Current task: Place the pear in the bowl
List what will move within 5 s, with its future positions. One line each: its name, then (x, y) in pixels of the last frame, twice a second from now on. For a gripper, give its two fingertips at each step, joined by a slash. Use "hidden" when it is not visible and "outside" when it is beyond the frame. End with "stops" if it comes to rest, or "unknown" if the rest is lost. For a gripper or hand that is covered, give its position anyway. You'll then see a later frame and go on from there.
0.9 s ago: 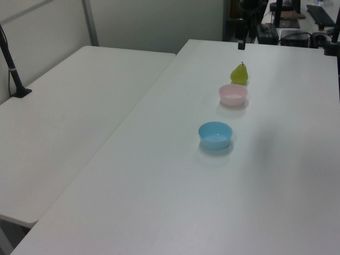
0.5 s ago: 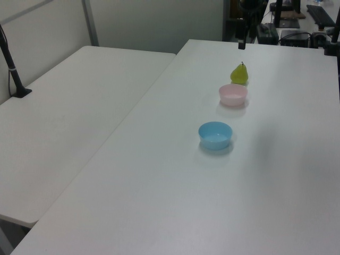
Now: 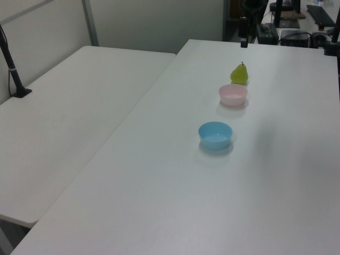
green pear: (239, 75) (239, 75) (239, 75) (239, 75) (239, 75) (239, 74) (245, 65) (243, 60) (237, 73) (233, 84) (232, 89)
gripper: (252, 36)/(244, 47) (252, 34)/(245, 44) (247, 46)/(240, 55) (242, 62)/(236, 71) (244, 68)/(238, 78) (242, 71)/(238, 78) (248, 63)/(243, 70) (246, 56)/(242, 63) (237, 70)/(232, 78) (237, 82)/(232, 90) (235, 87)/(230, 95)

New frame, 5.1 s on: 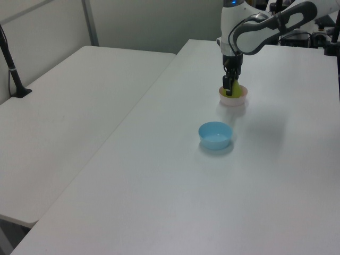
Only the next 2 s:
gripper: (235, 88)/(230, 95) (234, 89)/(229, 97) (237, 74)/(229, 85) (240, 54)/(232, 65) (247, 40)/(240, 51)

